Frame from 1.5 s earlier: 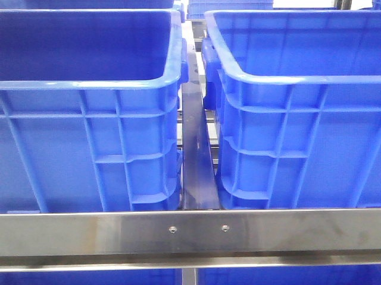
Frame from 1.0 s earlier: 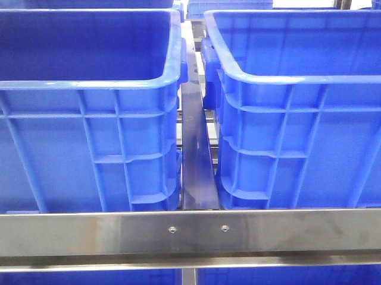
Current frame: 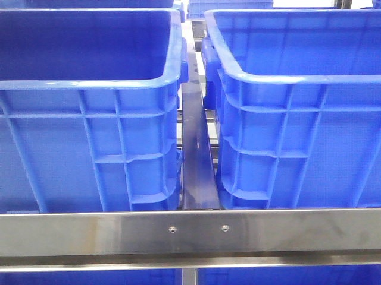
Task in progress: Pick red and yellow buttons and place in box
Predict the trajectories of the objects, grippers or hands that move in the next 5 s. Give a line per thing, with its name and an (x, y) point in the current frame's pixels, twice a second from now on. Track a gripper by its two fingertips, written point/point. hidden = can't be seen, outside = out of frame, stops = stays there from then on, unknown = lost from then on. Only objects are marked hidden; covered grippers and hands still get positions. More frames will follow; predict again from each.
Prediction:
red mushroom push button: hidden hidden hidden hidden (34, 59) (109, 8) (199, 8) (212, 10) stops
left gripper: outside outside outside (13, 105)/(32, 104) (22, 66)/(43, 67) (93, 13)/(115, 14) (183, 12)/(205, 14) (195, 14)/(218, 17) stops

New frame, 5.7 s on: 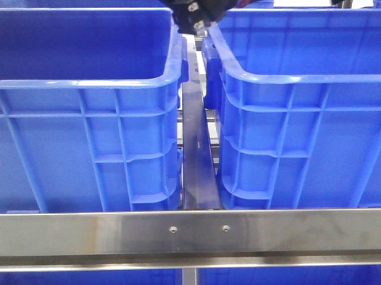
red mushroom push button: (211, 12) (211, 12) hidden hidden (308, 33) (309, 71) (309, 87) stops
left gripper: (194, 16)/(217, 20) (194, 15)/(217, 19) (179, 16)/(230, 16) (175, 17)/(233, 15) (175, 17)/(233, 15) (175, 17)/(233, 15) (175, 17)/(233, 15) (175, 17)/(233, 15) (175, 17)/(233, 15) (175, 17)/(232, 16) (145, 14)/(203, 11)
right gripper: (243, 4)/(238, 0) (228, 15)/(222, 0) outside outside (308, 27)/(298, 14) (304, 63)/(296, 53) (303, 78)/(293, 68) (303, 74)/(288, 68) outside outside outside

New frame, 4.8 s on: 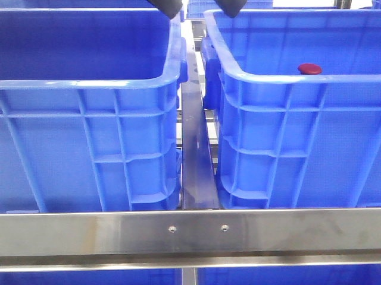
yellow mushroom push button: hidden hidden hidden hidden hidden hidden hidden hidden (115, 20) (194, 4) (202, 4)
left gripper: (174, 17)/(232, 16) (102, 8)/(160, 2) (36, 15)/(93, 4) (48, 68)/(102, 61) (48, 99)/(103, 92) (50, 102)/(96, 95) (62, 102)/(82, 100) (64, 87)/(83, 84) (100, 25)/(120, 22) (179, 9)/(200, 7) (186, 9)/(209, 8)

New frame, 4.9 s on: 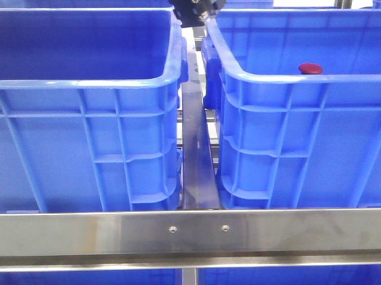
yellow mushroom push button: (202, 4) (202, 4) (202, 4) (201, 4) (275, 23) (350, 41) (356, 68) (354, 83) hidden hidden hidden
left gripper: (186, 9)/(209, 8) (186, 9)/(209, 8) (186, 9)/(209, 8) (183, 10)/(210, 8) (176, 9)/(216, 4) (169, 8)/(223, 1) (167, 8)/(224, 0) (167, 8)/(224, 0) (167, 8)/(224, 0) (168, 8)/(223, 0) (179, 15)/(195, 11)
right gripper: outside outside (229, 7)/(227, 0) (216, 1)/(211, 0) (281, 17)/(273, 11) (346, 32)/(335, 23) (349, 60)/(338, 52) (346, 75)/(333, 66) (347, 59)/(334, 56) outside outside

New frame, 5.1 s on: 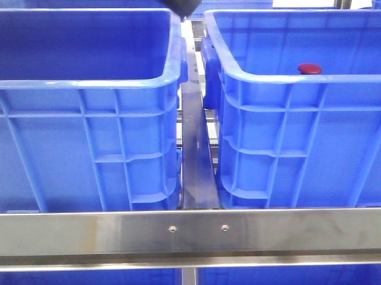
left gripper: (182, 16)/(188, 14) (158, 6)/(163, 4) outside outside outside outside outside outside outside outside outside

